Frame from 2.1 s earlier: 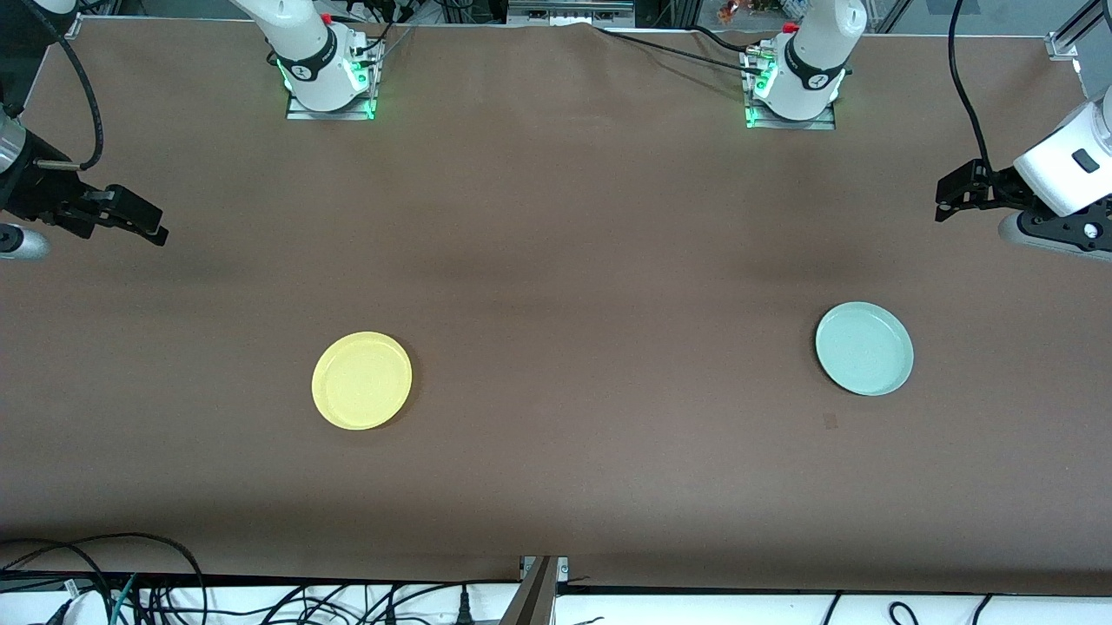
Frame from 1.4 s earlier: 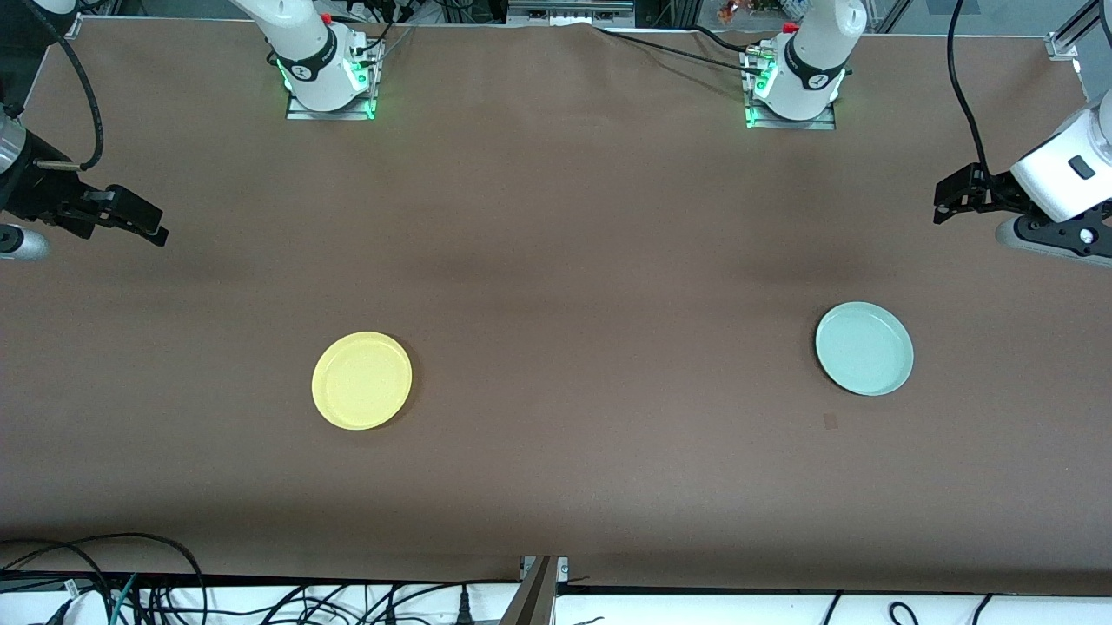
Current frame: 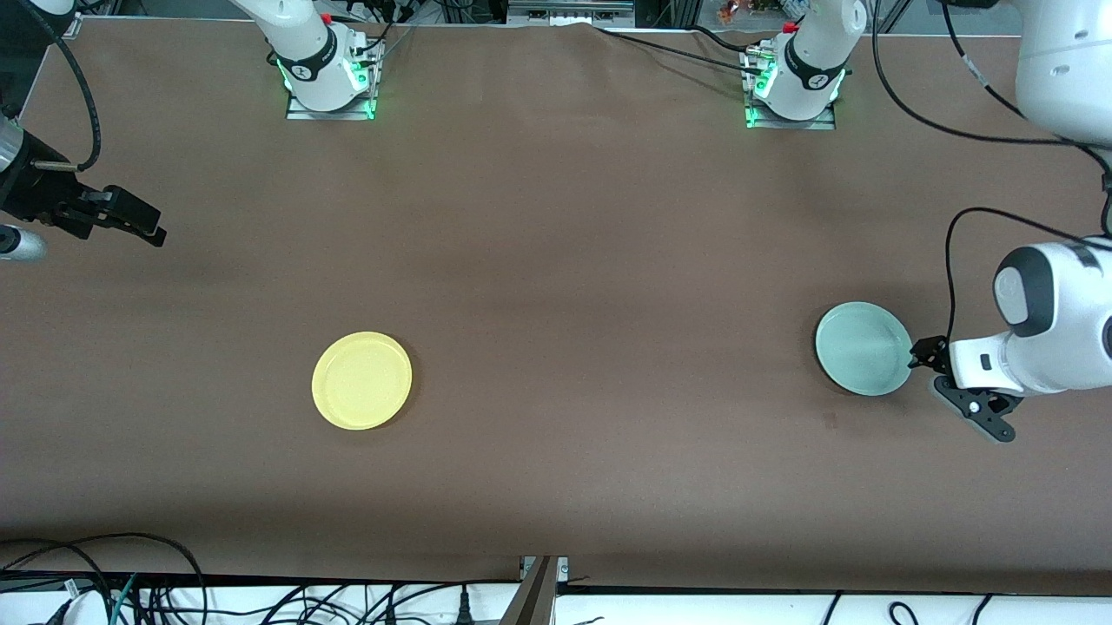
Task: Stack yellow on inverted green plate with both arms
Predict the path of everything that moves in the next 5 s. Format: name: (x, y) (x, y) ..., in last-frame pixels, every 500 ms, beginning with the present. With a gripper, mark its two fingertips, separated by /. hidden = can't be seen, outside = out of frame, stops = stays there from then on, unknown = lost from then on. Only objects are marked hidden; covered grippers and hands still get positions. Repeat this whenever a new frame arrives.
pale green plate: (864, 349) (864, 349) (865, 350) (866, 351) (855, 355) (844, 358) (804, 345) (755, 332) (719, 326) (699, 318) (675, 314)
robot's left gripper: (914, 365)/(957, 401) (892, 372)/(922, 414) (882, 372)/(907, 412) (888, 389)/(895, 402) (899, 402)/(900, 403) (894, 409)/(895, 410) (823, 376)/(824, 377) (766, 342)/(767, 343) (730, 328)/(730, 328) (702, 311)/(703, 311) (639, 299)/(657, 304)
robot's right gripper: (92, 233)/(159, 240) (92, 233)/(159, 240) (103, 233)/(170, 239) (101, 234)/(168, 241) (109, 241)/(174, 247) (110, 240)/(176, 246) (138, 253)/(198, 258) (210, 296)/(261, 300) (256, 357)/(301, 357) (285, 381)/(330, 379) (297, 383)/(325, 383)

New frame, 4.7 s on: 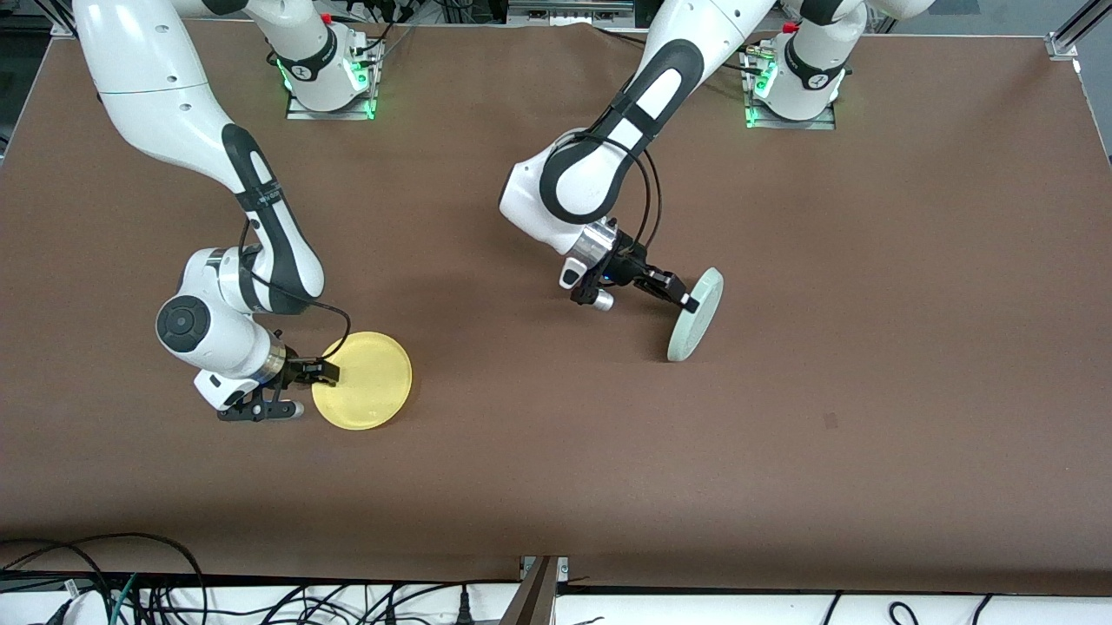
yellow plate: (361, 380) (364, 391) (367, 402) (387, 420) (468, 402) (582, 330) (617, 306) (624, 301) stops
pale green plate: (695, 314) (664, 314) (634, 313) (620, 312) stops
robot's left gripper: (695, 307)/(696, 307) (607, 298)/(637, 307) (561, 312)/(606, 322) (603, 321)/(655, 324) (766, 311)/(829, 311) (872, 260)/(942, 270) (922, 228)/(997, 237) (941, 221)/(1014, 228) (938, 208)/(1010, 214) (943, 208)/(1016, 214) (949, 209)/(1022, 217)
robot's right gripper: (286, 384)/(331, 381) (306, 383)/(321, 383) (316, 386)/(318, 387) (340, 406)/(341, 406) (417, 386)/(418, 387) (545, 310)/(546, 311) (574, 284)/(575, 284) (579, 289)/(581, 290) (582, 282)/(584, 283) (566, 282)/(591, 291) (518, 294)/(558, 315)

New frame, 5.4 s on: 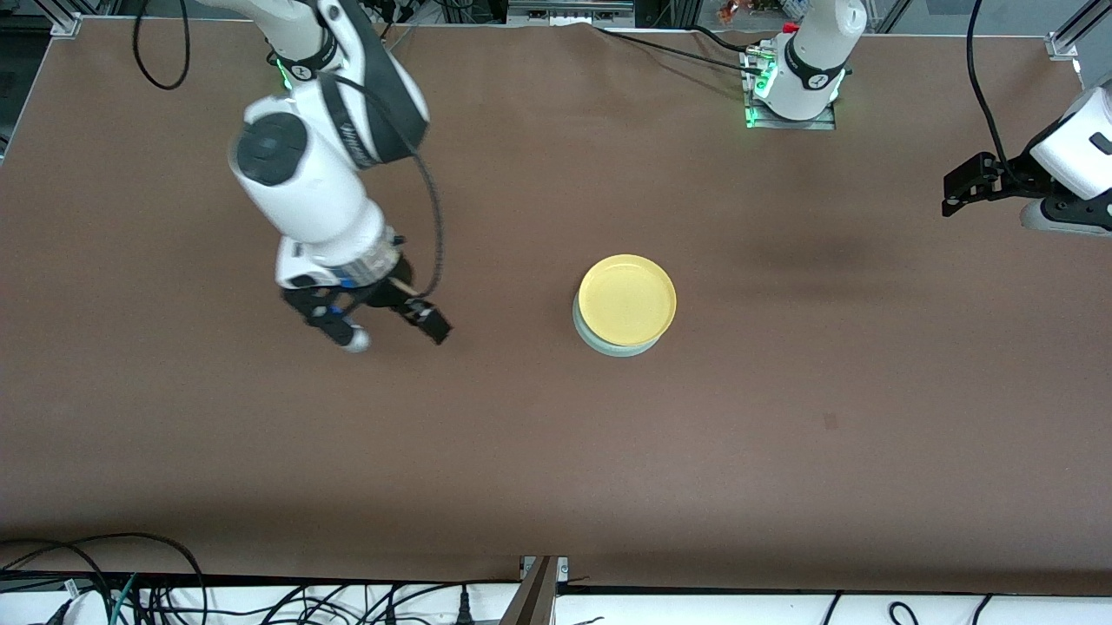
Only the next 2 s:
robot's right gripper: (401, 308)/(442, 338) (306, 313)/(341, 352) (293, 274)/(339, 305) (213, 278)/(266, 295) (161, 239)/(217, 248)

